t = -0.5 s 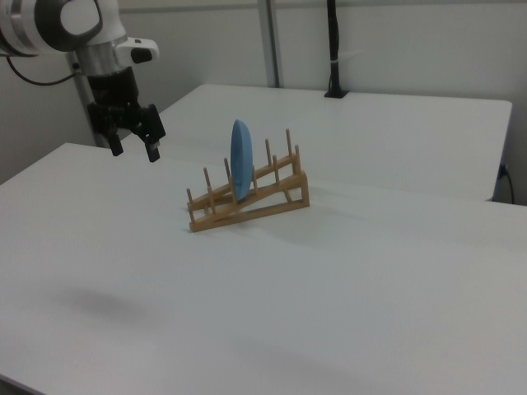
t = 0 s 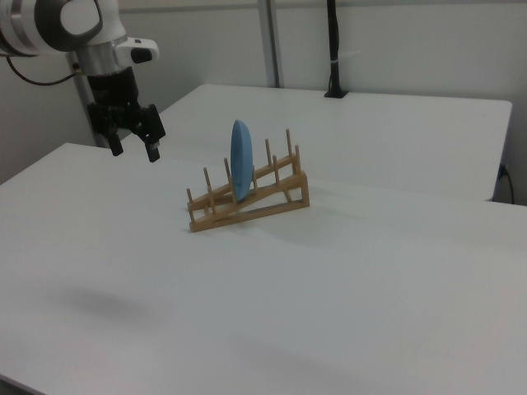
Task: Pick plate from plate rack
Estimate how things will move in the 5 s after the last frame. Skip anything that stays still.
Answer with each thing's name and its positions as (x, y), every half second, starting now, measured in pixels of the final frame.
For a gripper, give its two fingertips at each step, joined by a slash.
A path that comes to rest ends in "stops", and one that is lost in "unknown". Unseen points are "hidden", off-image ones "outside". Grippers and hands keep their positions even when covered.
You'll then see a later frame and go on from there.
blue plate: (241, 161) (241, 161) (241, 161) (241, 161) (241, 161) (242, 151) (242, 140) (206, 165) (162, 197) (120, 229) (118, 252)
black robot gripper: (118, 154)/(154, 160) (152, 152)/(185, 156) (187, 150)/(217, 152) (216, 151)/(240, 152) (237, 156)/(250, 158) (245, 146)/(254, 147) (252, 136)/(257, 136) (226, 160)/(230, 160) (192, 191)/(197, 191) (159, 221)/(165, 221) (153, 224)/(173, 224)

